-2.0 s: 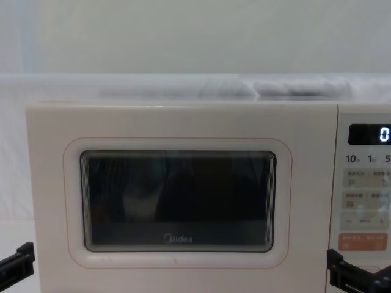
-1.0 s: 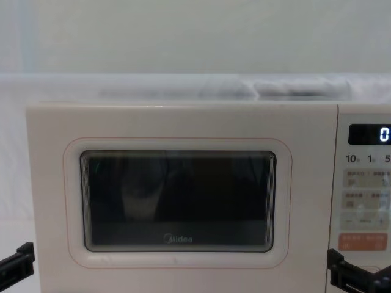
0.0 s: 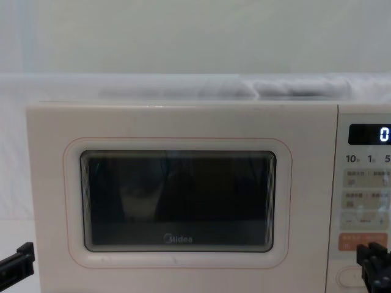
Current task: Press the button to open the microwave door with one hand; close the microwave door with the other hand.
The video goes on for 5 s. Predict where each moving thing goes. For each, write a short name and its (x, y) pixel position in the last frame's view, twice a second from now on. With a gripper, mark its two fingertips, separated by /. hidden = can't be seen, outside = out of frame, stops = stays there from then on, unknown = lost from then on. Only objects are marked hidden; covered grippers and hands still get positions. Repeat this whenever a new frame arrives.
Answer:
cream microwave door with window: (182, 200) (182, 200) (182, 200) (182, 200) (182, 200) (182, 200) (182, 200) (182, 200) (182, 200) (182, 200) (174, 202)
right gripper: (361, 250)/(373, 247) (363, 250)/(373, 248) (365, 250)/(373, 248) (365, 250)/(373, 248) (370, 259)/(378, 258) (365, 267)/(373, 266) (360, 275)/(368, 275) (357, 277)/(364, 277) (357, 273)/(364, 272) (350, 272)/(358, 272) (349, 272)/(356, 271)

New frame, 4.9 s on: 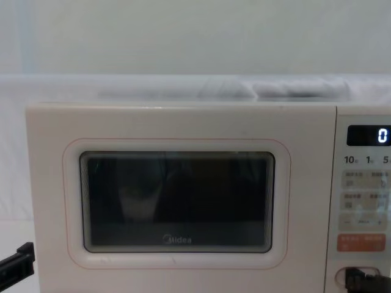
cream microwave door with window: (181, 201) (147, 205) (113, 208) (26, 211) (21, 211) stops
right gripper: (348, 272)/(356, 272) (350, 271)/(358, 271) (351, 270)/(359, 270) (355, 270)/(364, 269) (358, 272)/(365, 271) (359, 272)/(367, 272) outside outside outside outside outside

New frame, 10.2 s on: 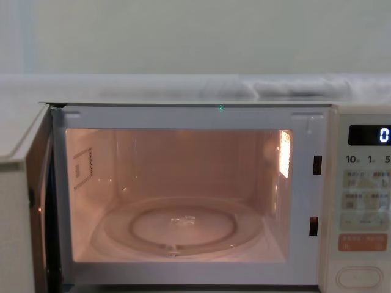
cream microwave door with window: (21, 211) (21, 211) (71, 211) (134, 211) (186, 210) (190, 208) (192, 206) (190, 204) (188, 203) stops
left gripper: outside outside outside outside (154, 138)/(162, 143) (207, 133)/(215, 138) (257, 133)/(264, 137) (261, 133)/(268, 137) (250, 128)/(257, 131) (254, 130)/(261, 132) (258, 132)/(265, 134)

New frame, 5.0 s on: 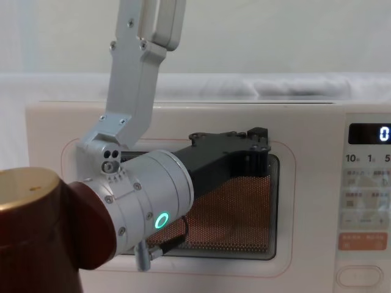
left gripper: (258, 132)/(265, 134) (255, 132)/(261, 134) (252, 134)/(259, 136) (265, 143)/(272, 146) (270, 155)/(278, 159) (218, 166)/(227, 170) (111, 183)/(120, 187) (38, 194)/(47, 198) outside outside outside

